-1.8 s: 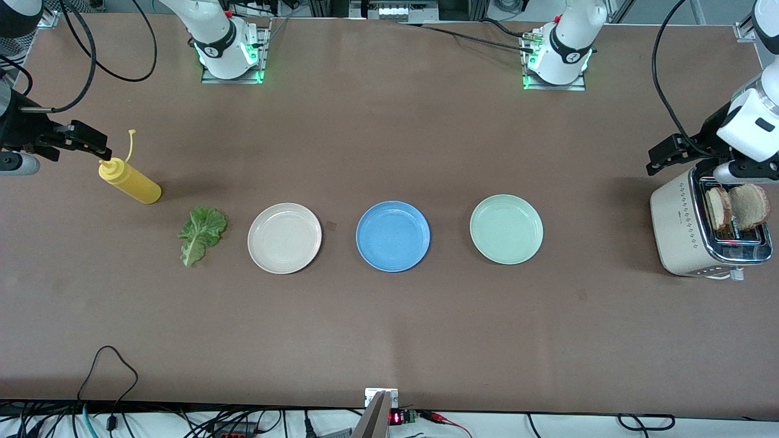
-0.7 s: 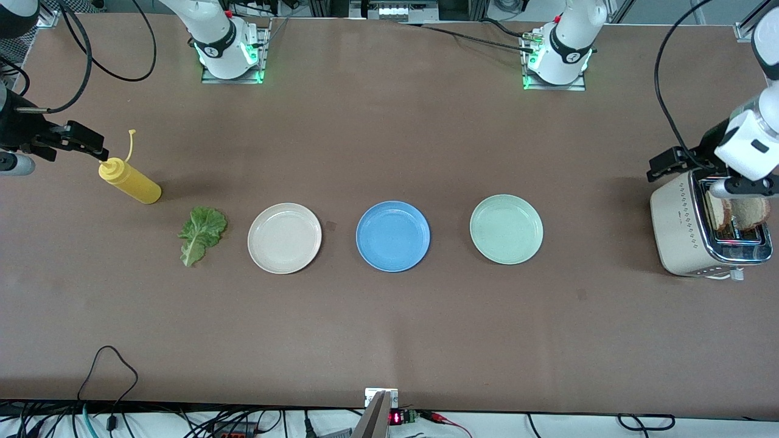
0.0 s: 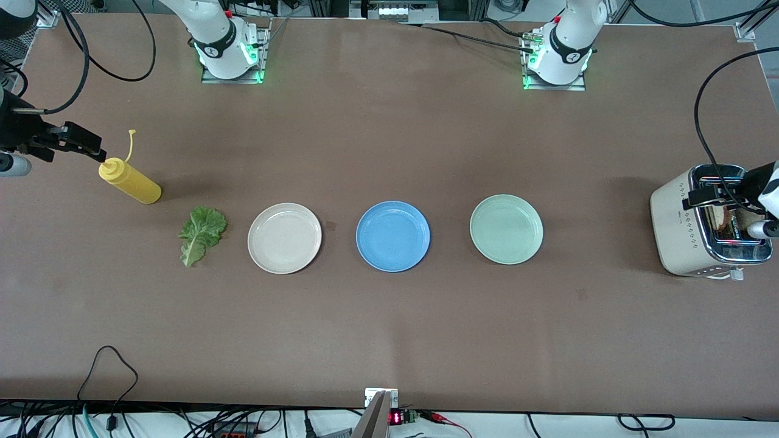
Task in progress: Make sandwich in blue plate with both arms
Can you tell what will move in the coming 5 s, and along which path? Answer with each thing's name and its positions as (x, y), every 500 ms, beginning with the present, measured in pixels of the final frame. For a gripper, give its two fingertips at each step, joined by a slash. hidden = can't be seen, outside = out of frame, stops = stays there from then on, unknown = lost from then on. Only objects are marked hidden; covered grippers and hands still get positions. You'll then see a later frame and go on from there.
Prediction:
bread slice: (716, 211) (716, 211) (716, 211) (716, 211) (720, 212) (730, 209) (632, 208) (531, 206) (457, 209) (421, 218) (386, 227)
robot's left gripper: (686, 206)/(727, 207) (701, 208)/(738, 211) (701, 205)/(736, 210) (705, 205)/(723, 208) (720, 207)/(724, 207) (742, 202)/(746, 203) (672, 187)/(675, 189) (541, 195)/(544, 196) (435, 206)/(438, 206) (399, 224)/(402, 223) (387, 221)/(389, 221)
robot's right gripper: (53, 158)/(101, 158) (55, 160)/(103, 160) (61, 169)/(106, 171) (85, 177)/(126, 179) (105, 199)/(144, 201) (121, 233)/(159, 234) (147, 248)/(182, 248) (164, 244)/(197, 244) (168, 247)/(201, 247) (180, 248)/(198, 248) (189, 249)/(190, 249)

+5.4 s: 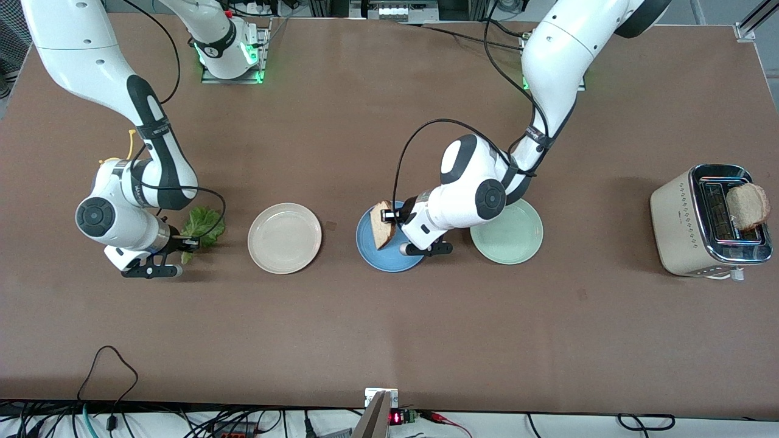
green lettuce leaf: (200, 231) (218, 218) (258, 213) (290, 211) (323, 218) (356, 228) (389, 237) stops
bread slice: (382, 225) (384, 227) (388, 230) (393, 235) stops
robot's left gripper: (384, 219)/(386, 219) (386, 221)/(389, 221) (384, 223)/(400, 223) (403, 240)/(431, 241) (433, 244)/(464, 249) (519, 259)/(556, 260) (595, 236)/(641, 236) (639, 216)/(688, 214) (633, 214)/(682, 212) (641, 208)/(687, 207) (636, 192)/(681, 191)
robot's right gripper: (187, 250)/(188, 250) (197, 237)/(198, 237) (242, 230)/(243, 231) (269, 225)/(270, 226) (307, 231)/(308, 232) (357, 236)/(358, 238) (370, 238)/(372, 242) (362, 232)/(372, 256) (327, 228)/(343, 256) (244, 212)/(268, 235) (156, 174)/(191, 187)

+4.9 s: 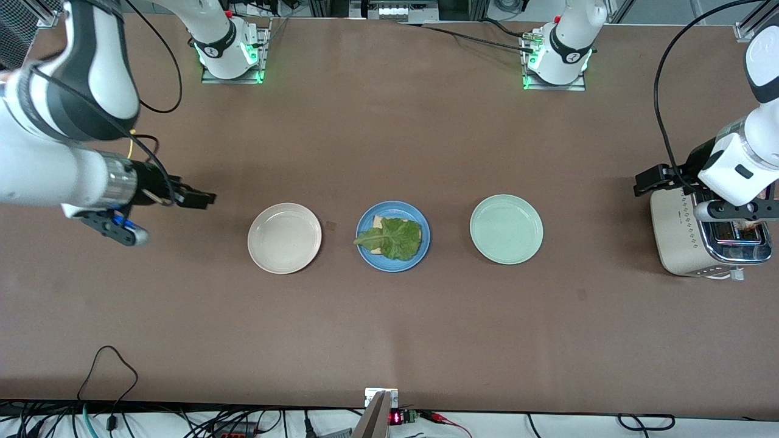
robot's right gripper: (178, 181)/(210, 197) (116, 163)/(156, 169) (44, 136)/(84, 132) (4, 134)/(40, 116) (4, 159)/(35, 132) (40, 178)/(61, 149) (80, 190)/(93, 160) (104, 189)/(115, 161) (113, 195)/(125, 166) (119, 200)/(131, 172) (122, 202)/(134, 174)

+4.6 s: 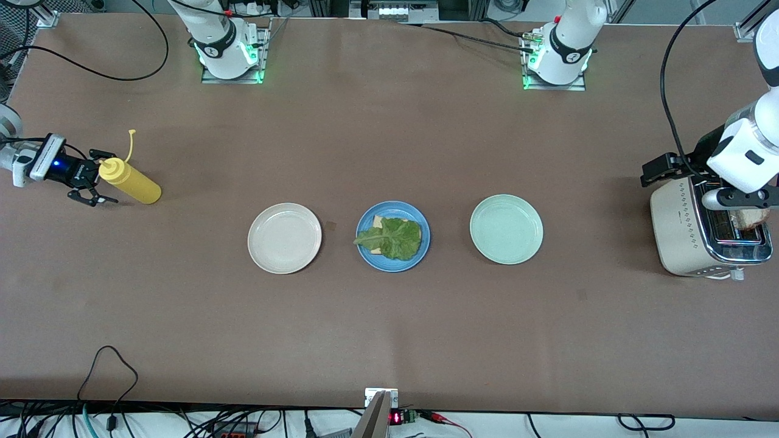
yellow squeeze bottle: (131, 181) (132, 182) (133, 184) (134, 185) (132, 192) (131, 200) (131, 208) (156, 220) (190, 233) (229, 232) (268, 231)
robot's right gripper: (118, 200)/(130, 172) (124, 203)/(136, 175) (134, 207)/(145, 178) (146, 209)/(155, 180) (151, 205)/(158, 186) (150, 214)/(156, 195) (150, 228)/(154, 207) (168, 243)/(172, 220) (195, 249)/(199, 226) (213, 248)/(220, 224) (245, 245)/(253, 222)

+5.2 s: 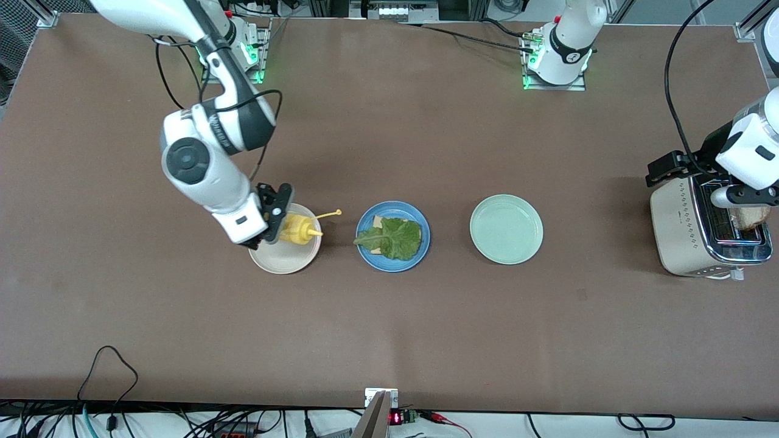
yellow squeeze bottle: (288, 226) (308, 217) (327, 212) (327, 214) (327, 217) (311, 226) (295, 232) (257, 234) (196, 224) (149, 207) (133, 198)
robot's left gripper: (648, 183)/(696, 181) (649, 181)/(696, 179) (649, 181)/(696, 179) (648, 176)/(696, 174) (644, 174)/(691, 173) (644, 179)/(691, 177) (646, 182)/(692, 180) (646, 184)/(692, 182) (645, 185)/(691, 183) (643, 186)/(689, 184) (656, 198)/(703, 194)
robot's right gripper: (263, 239)/(271, 217) (291, 228)/(300, 207) (310, 223)/(317, 203) (311, 227)/(318, 207) (311, 227)/(319, 208) (297, 235)/(307, 216) (278, 244)/(287, 223) (248, 245)/(259, 224) (191, 236)/(199, 211) (157, 224)/(161, 199) (149, 217)/(150, 194)

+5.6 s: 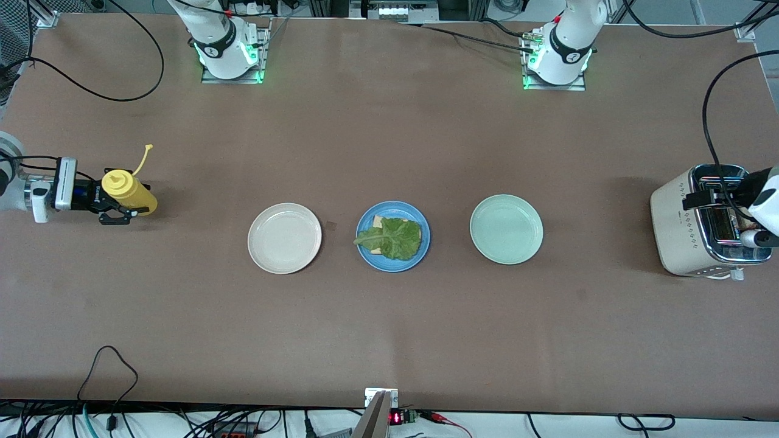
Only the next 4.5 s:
bread slice: (746, 207) (746, 207) (746, 207) (746, 207) (745, 207) (748, 209) (757, 211) (736, 200) (632, 190) (529, 197)
robot's left gripper: (685, 205)/(730, 204) (711, 221)/(753, 224) (737, 218)/(778, 226) (752, 205)/outside (737, 200)/(759, 205) (739, 195)/(744, 196) (771, 198)/(777, 200) (748, 183)/(752, 185) (641, 174)/(645, 176) (526, 187)/(529, 188)
robot's right gripper: (151, 209)/(152, 188) (157, 206)/(159, 186) (160, 205)/(162, 186) (158, 210)/(160, 180) (153, 207)/(156, 178) (133, 205)/(138, 176) (106, 205)/(111, 173) (64, 192)/(67, 154) (46, 169)/(49, 124) (64, 151)/(88, 110)

